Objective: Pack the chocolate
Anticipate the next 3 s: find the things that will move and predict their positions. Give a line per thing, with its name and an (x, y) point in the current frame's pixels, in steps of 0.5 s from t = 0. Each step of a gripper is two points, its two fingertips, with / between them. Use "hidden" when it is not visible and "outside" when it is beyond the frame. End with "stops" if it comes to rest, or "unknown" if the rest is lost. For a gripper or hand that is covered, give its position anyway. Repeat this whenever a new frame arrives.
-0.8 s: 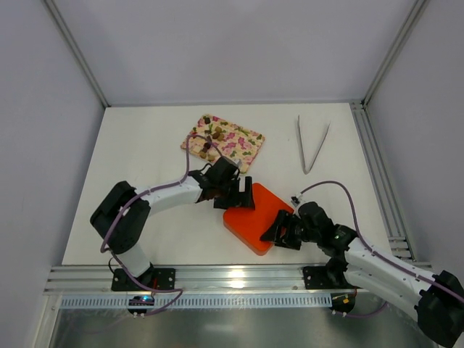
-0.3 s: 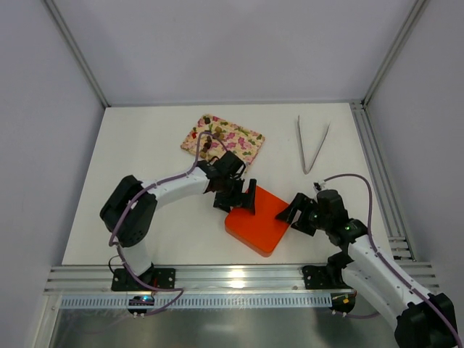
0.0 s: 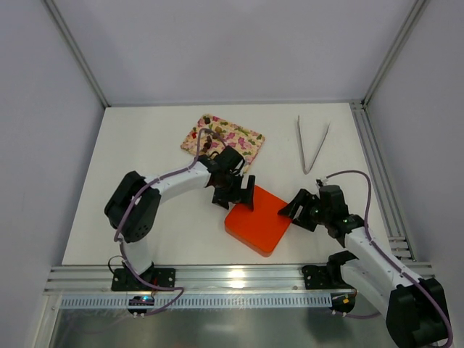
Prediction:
robot's left gripper: (230, 208)/(253, 210) (232, 209)/(252, 209) (231, 211)/(249, 211) (225, 210)/(243, 208) (218, 196)/(237, 194) (207, 180)/(228, 180) (182, 176)/(206, 176)
robot's right gripper: (280, 212)/(292, 220) (279, 206)/(286, 210) (276, 197)/(284, 201) (271, 189)/(283, 194) (271, 178)/(285, 182) (281, 167)/(298, 171) (301, 168)/(325, 172)

